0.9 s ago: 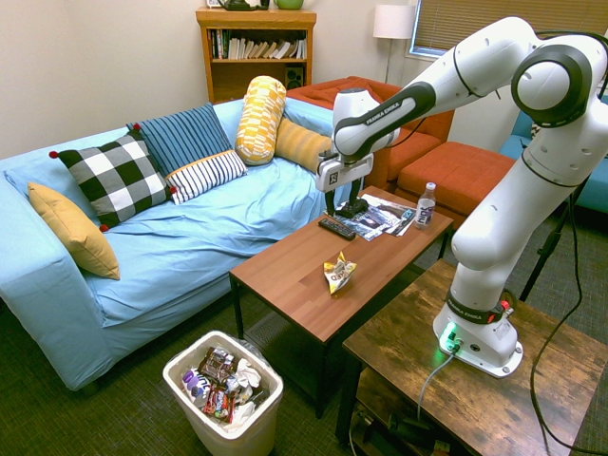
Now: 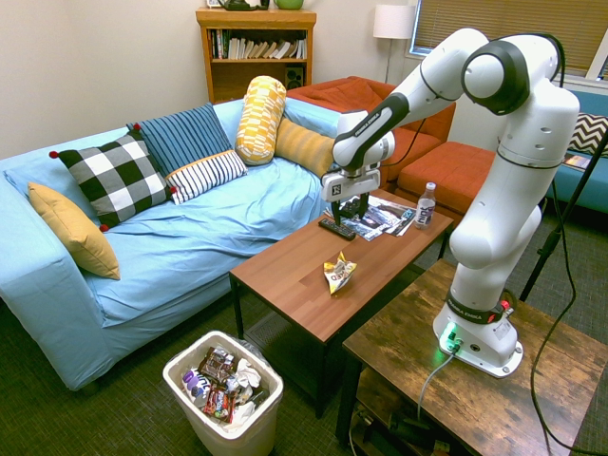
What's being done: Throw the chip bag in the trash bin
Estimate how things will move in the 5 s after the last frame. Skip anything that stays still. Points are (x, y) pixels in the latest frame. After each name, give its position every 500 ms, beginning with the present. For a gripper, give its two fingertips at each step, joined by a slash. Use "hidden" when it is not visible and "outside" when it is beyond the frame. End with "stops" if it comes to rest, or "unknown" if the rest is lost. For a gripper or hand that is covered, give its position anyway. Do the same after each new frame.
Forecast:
yellow chip bag: (339, 274) (339, 274) (339, 274) (339, 274) (339, 274) (339, 273) (327, 274) (291, 281) (254, 289) (221, 307) (217, 347)
robot gripper: (338, 225)/(361, 218) (338, 251)/(361, 243) (338, 273)/(360, 267) (337, 278)/(359, 272) (339, 277)/(354, 272) (340, 276)/(349, 272) (330, 276)/(335, 273) (294, 282)/(299, 279) (257, 288)/(262, 284) (225, 306)/(229, 302) (222, 346)/(226, 341)

